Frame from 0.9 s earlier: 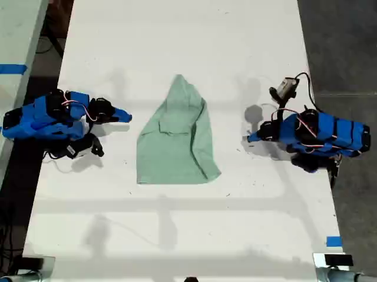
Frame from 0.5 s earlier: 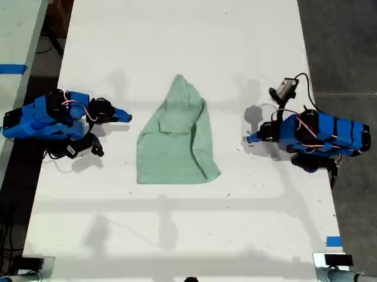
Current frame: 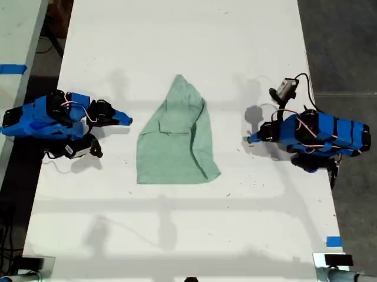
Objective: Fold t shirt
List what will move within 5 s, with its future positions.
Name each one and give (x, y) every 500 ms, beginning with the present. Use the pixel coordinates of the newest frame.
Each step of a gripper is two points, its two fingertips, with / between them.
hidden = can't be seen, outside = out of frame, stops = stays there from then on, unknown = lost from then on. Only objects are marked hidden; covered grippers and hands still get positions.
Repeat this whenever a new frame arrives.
green t-shirt: (177, 140) (177, 140) (177, 140) (177, 139) (180, 137) (183, 135) stops
robot's left gripper: (132, 124)/(132, 124) (139, 153)/(146, 151) (139, 160)/(146, 159) (144, 154)/(144, 154) (175, 148)/(175, 148) (193, 150)/(199, 150) (169, 130)/(169, 130) (133, 127)/(133, 127) stops

